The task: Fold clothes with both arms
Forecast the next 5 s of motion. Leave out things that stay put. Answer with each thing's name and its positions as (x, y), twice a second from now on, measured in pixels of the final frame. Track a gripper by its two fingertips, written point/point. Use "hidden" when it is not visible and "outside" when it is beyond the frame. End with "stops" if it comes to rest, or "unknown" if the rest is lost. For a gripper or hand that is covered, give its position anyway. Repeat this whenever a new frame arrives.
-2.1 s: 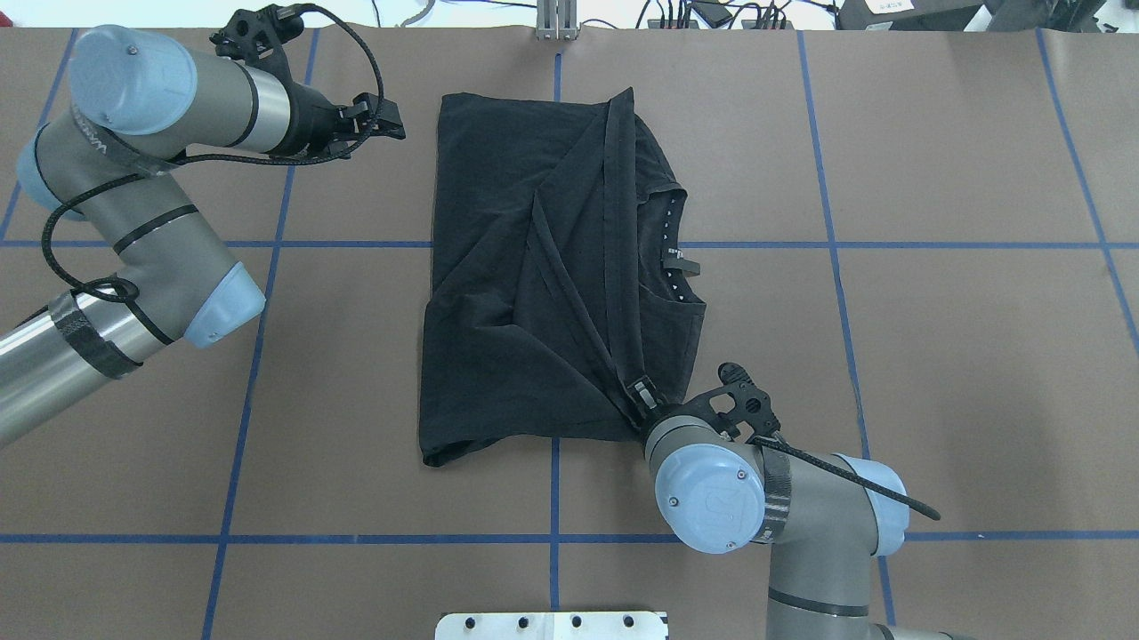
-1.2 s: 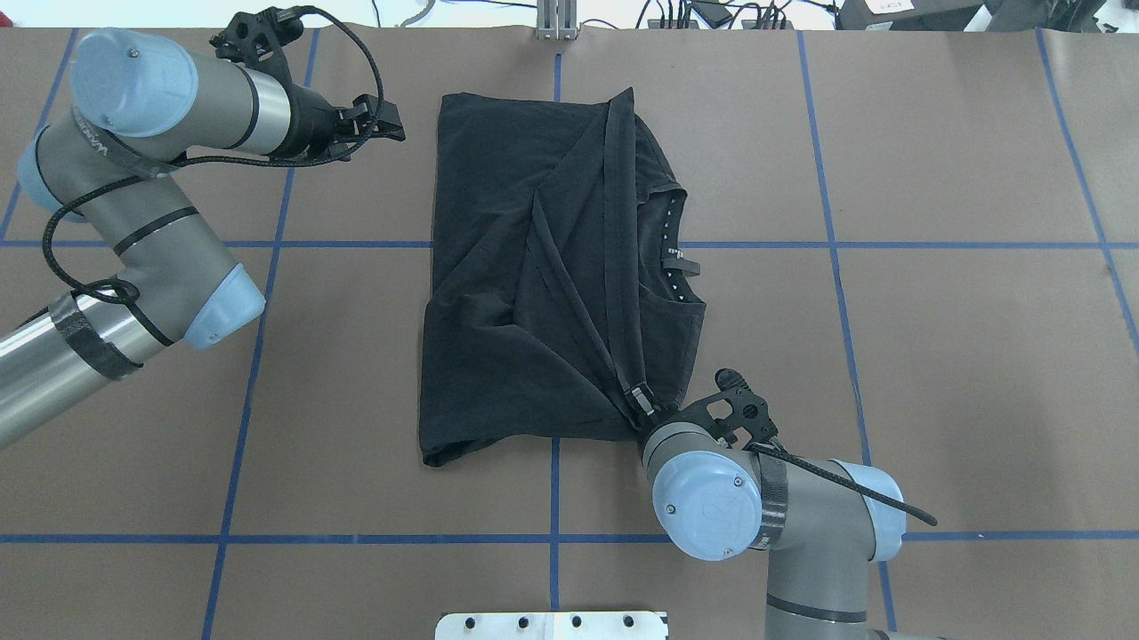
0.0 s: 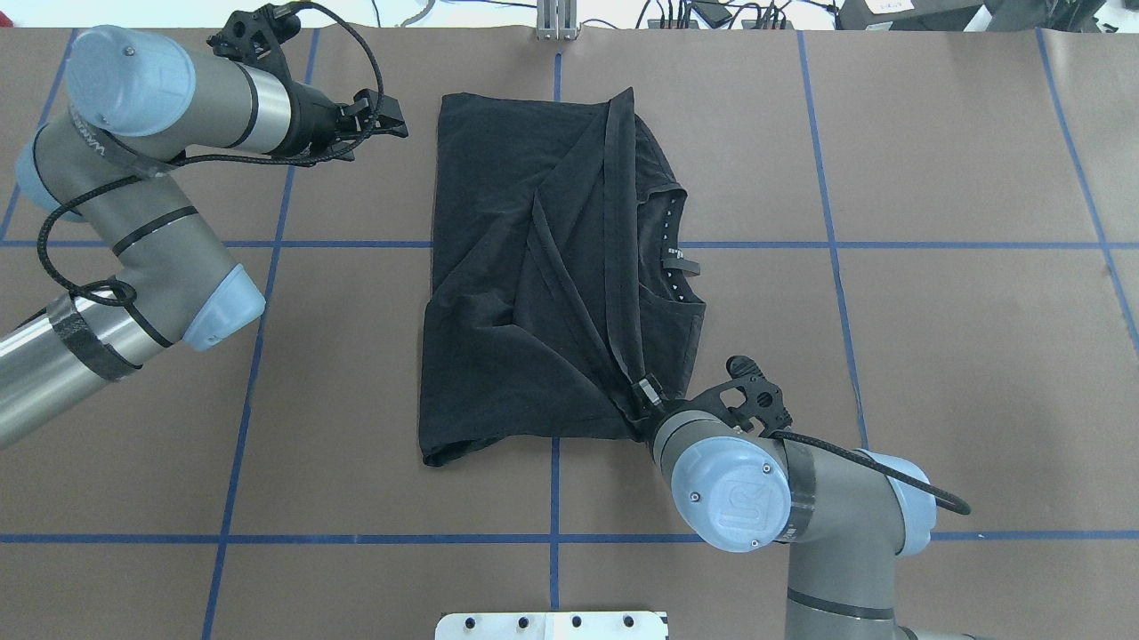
robot's left gripper: (353, 153)/(403, 132) (347, 168)/(397, 144) (346, 171)/(394, 147) (345, 171)/(394, 147) (345, 171)/(394, 148) (345, 172)/(394, 148) (345, 172)/(394, 148) (345, 172)/(393, 148) (344, 172)/(393, 148) (345, 172)/(393, 148) (351, 180)/(398, 152)
robot's right gripper: (660, 411)/(661, 413) (672, 421)/(673, 423) (669, 414)/(671, 417) (648, 393)/(673, 429) (639, 391)/(667, 431) (640, 392)/(666, 430) (642, 396)/(669, 433) (645, 399)/(670, 435) (646, 402)/(668, 433) (655, 414)/(657, 417) (659, 415)/(661, 417)

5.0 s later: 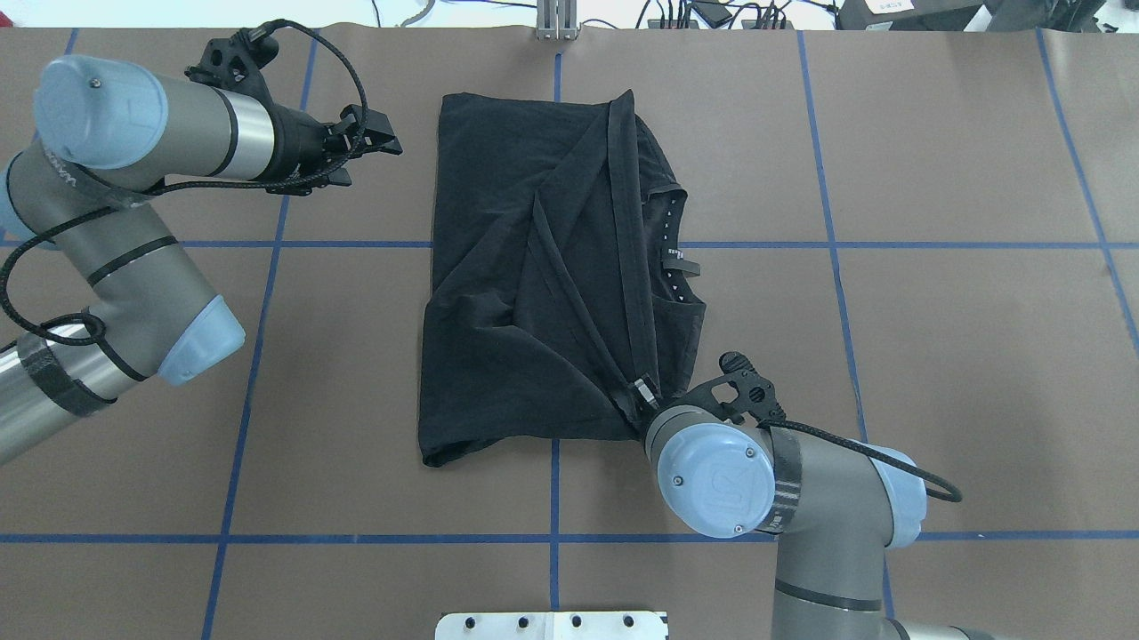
black shirt: (553, 281) (558, 287) (562, 292) (562, 293) (562, 293) (562, 293) (564, 306) (573, 328) (572, 294) (562, 275) (561, 260)
robot's left gripper: (351, 180)/(398, 152) (393, 301)/(434, 266) (408, 411)/(446, 379) (422, 456)/(456, 430) (429, 475)/(458, 454) (445, 476)/(446, 475) (453, 499)/(455, 498) (453, 495)/(455, 494) (443, 308)/(444, 307) (434, 204)/(435, 203) (424, 136)/(428, 132)
robot's right gripper: (659, 415)/(661, 417) (671, 420)/(673, 422) (677, 422)/(679, 424) (678, 425)/(679, 427) (675, 426)/(677, 428) (675, 424)/(677, 427) (682, 426)/(684, 428) (727, 444)/(729, 447) (723, 337)/(724, 340) (671, 223)/(673, 226) (637, 143)/(644, 150)

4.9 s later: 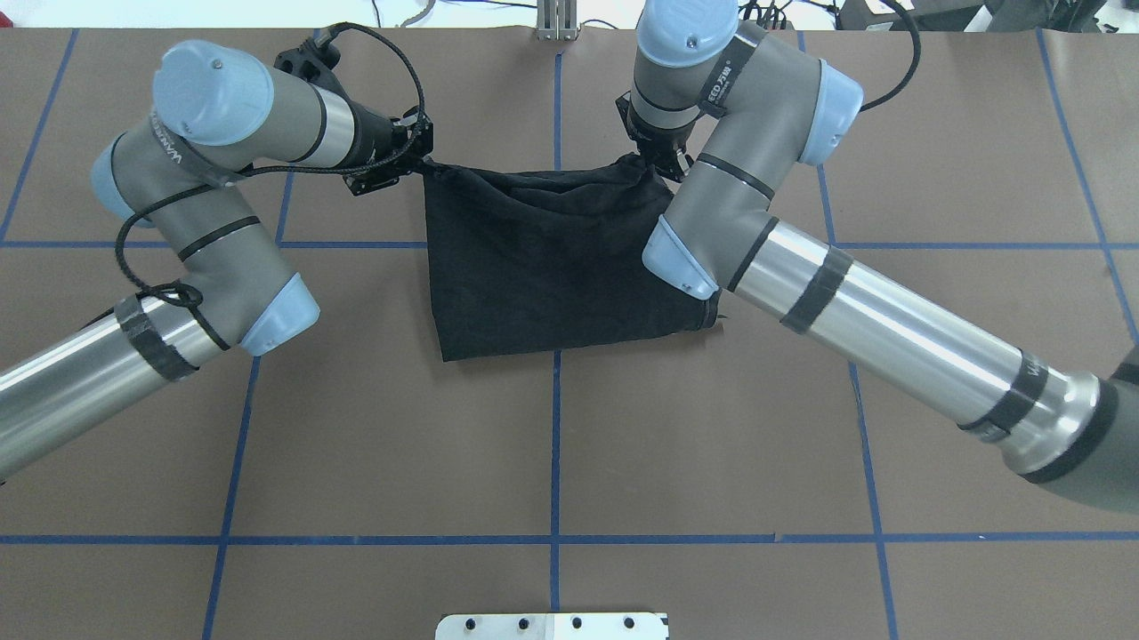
robot's left gripper: (428, 164)/(430, 163) (396, 92)/(425, 68) (349, 91)/(401, 59) (171, 125)/(233, 135) outside outside outside outside outside outside outside
robot's right gripper: (647, 164)/(649, 167) (607, 89)/(639, 122) (645, 59)/(690, 102) (827, 116)/(890, 136) (1059, 129)/(1132, 129) outside outside outside (1137, 185)/outside outside outside

